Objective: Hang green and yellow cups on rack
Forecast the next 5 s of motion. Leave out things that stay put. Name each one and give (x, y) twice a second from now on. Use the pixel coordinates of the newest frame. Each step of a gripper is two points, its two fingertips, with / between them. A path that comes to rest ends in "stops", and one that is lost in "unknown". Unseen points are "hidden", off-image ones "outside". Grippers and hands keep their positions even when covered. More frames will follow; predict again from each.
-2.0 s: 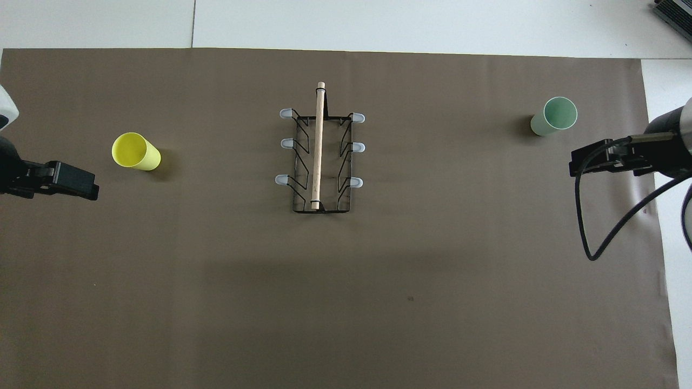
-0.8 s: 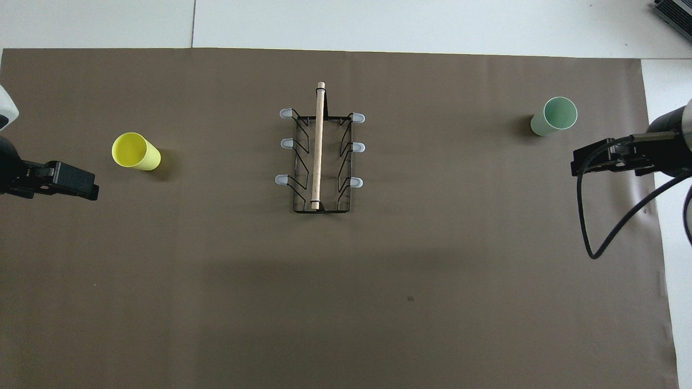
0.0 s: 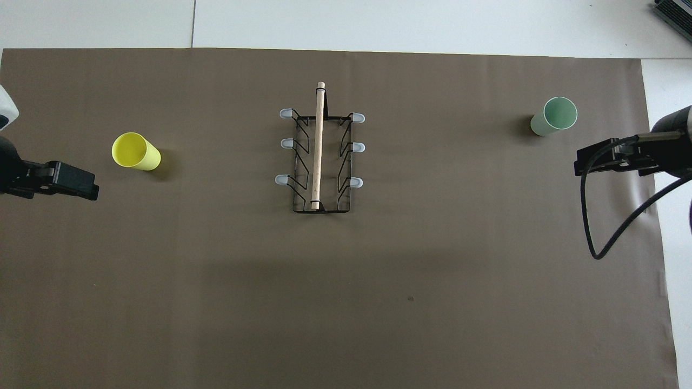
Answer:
robot's left gripper: (92, 193)/(31, 192) (90, 192)/(29, 191) (88, 192)/(27, 191) (87, 192)/(26, 190) (87, 193)/(26, 191) (78, 192)/(18, 191) (59, 164)/(14, 183) (48, 141)/(39, 186) (58, 150)/(76, 191) (65, 157)/(92, 190) (82, 167)/(110, 196)
robot's right gripper: (640, 169)/(580, 169) (650, 162)/(593, 175) (619, 148)/(568, 176) (600, 135)/(576, 181) (556, 102)/(560, 147) (517, 112)/(540, 147) (509, 129)/(535, 159) (521, 130)/(546, 159) (530, 130)/(555, 157) (532, 126)/(558, 152) (532, 120)/(558, 145)

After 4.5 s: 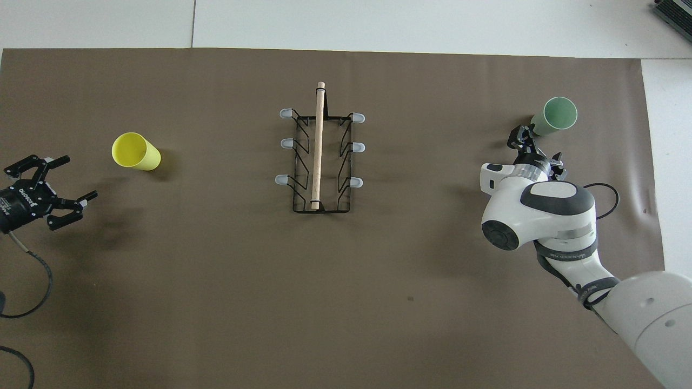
yellow cup: (136, 151) (136, 151) (136, 151) (136, 151) (136, 151) (136, 151) (136, 151) (136, 151) (136, 151) (132, 148) (123, 141)
green cup: (555, 116) (555, 116) (555, 116) (555, 115) (559, 113) (555, 111) (556, 112) (563, 116) (570, 119) (573, 121) (577, 125)
robot's left gripper: (66, 159)/(93, 191) (84, 167)/(113, 196) (103, 169)/(130, 196) (106, 156)/(136, 181) (116, 149)/(146, 174) (116, 142)/(147, 167) (120, 139)/(151, 162) (126, 138)/(156, 161) (130, 139)/(160, 161) (137, 139)/(159, 155) (131, 130)/(154, 147)
robot's right gripper: (532, 126)/(557, 152) (532, 119)/(558, 144) (528, 110)/(555, 133) (530, 107)/(558, 128) (541, 105)/(563, 120) (536, 101)/(556, 116) (549, 101)/(560, 123) (555, 102)/(562, 128) (555, 102)/(562, 128) (556, 107)/(561, 134) (559, 109)/(563, 137)

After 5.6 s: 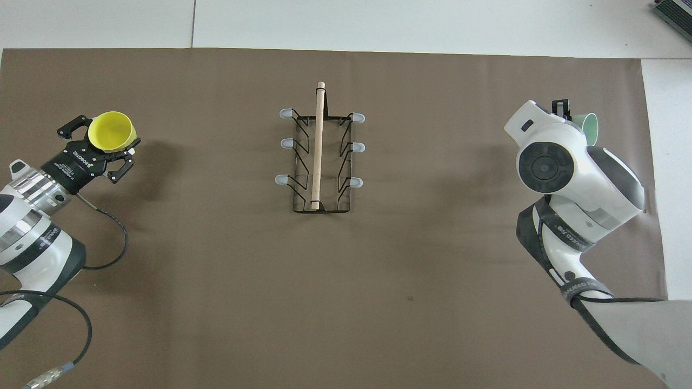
yellow cup: (112, 133) (120, 120) (128, 107) (138, 100) (161, 116) (183, 132) (206, 148) (228, 163) (250, 179) stops
green cup: (581, 129) (581, 131) (581, 132) (582, 134) hidden hidden hidden hidden hidden hidden (547, 163)
robot's left gripper: (112, 114)/(135, 136) (101, 98)/(121, 125) (126, 83)/(134, 115) (130, 81)/(129, 114) (163, 107)/(152, 139) (199, 138)/(186, 170) (203, 145)/(191, 179) (234, 161)/(221, 192) (249, 162)/(236, 193) (256, 164)/(244, 194) (251, 159)/(238, 190)
robot's right gripper: (566, 114)/(566, 142) (567, 117)/(566, 145) (567, 117)/(566, 145) (568, 121)/(565, 150) (567, 124)/(564, 152) (567, 124)/(564, 152) (563, 130)/(558, 159) (563, 130)/(558, 159) (559, 134)/(554, 162) (551, 143)/(547, 175) (548, 148)/(544, 179)

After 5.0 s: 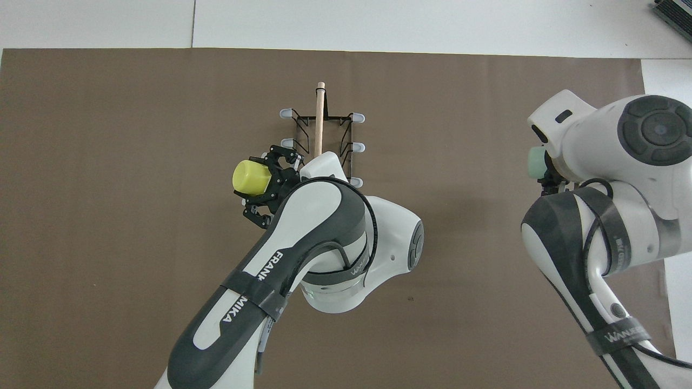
yellow cup: (253, 178) (255, 179) (263, 182) (281, 181) hidden hidden (289, 182) stops
green cup: (547, 163) (542, 163) (535, 161) (524, 158) (511, 156) (466, 149) (404, 144) (373, 161) (370, 146) (355, 149) (351, 157)
robot's left gripper: (251, 159)/(238, 190) (253, 160)/(240, 190) (264, 164)/(252, 193) (274, 157)/(257, 200) (230, 120)/(213, 168) (161, 91)/(139, 141) (136, 93)/(113, 139) (119, 97)/(89, 138) (119, 122)/(78, 149) (104, 162)/(52, 175) (82, 177)/(22, 184)
robot's right gripper: (548, 148)/(544, 179) (542, 150)/(537, 181) (534, 149)/(525, 178) (519, 149)/(507, 177) (499, 147)/(485, 170) (468, 127)/(452, 144) (402, 136)/(379, 147) (375, 154)/(352, 165) (373, 137)/(349, 147) (359, 143)/(335, 152) (356, 150)/(332, 158)

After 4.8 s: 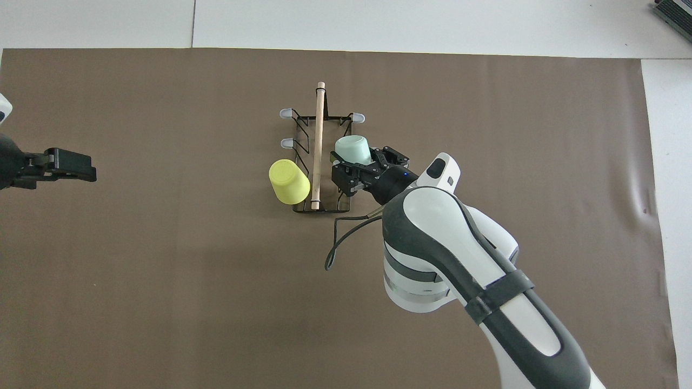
green cup: (351, 153) (351, 163) (356, 170) (353, 176) (351, 183) stops
robot's left gripper: (90, 174)/(32, 182) (83, 191)/(22, 193) (82, 194)/(21, 192) (80, 195)/(19, 194) (80, 195)/(20, 194) (80, 195)/(20, 194) (80, 195)/(20, 194) (80, 195)/(20, 194) (80, 195)/(20, 194) (76, 180)/(15, 179) (79, 179)/(18, 178)
robot's right gripper: (356, 147)/(332, 156) (355, 157)/(331, 166) (359, 162)/(336, 172) (357, 168)/(334, 178) (360, 170)/(334, 181) (372, 160)/(339, 174) (393, 132)/(358, 151) (408, 117)/(375, 145) (435, 112)/(417, 151) (475, 130)/(468, 173) (531, 150)/(520, 197)

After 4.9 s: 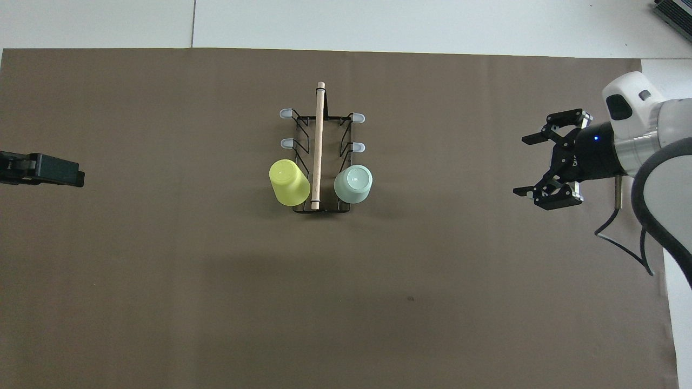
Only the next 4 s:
robot's right gripper: (524, 143)/(516, 190) (548, 171)/(525, 211) (570, 208)/(528, 229) (637, 186)/(585, 199) (641, 177)/(585, 187) (628, 169)/(573, 178) (632, 168)/(577, 178) (635, 167)/(578, 174) (640, 173)/(581, 180)

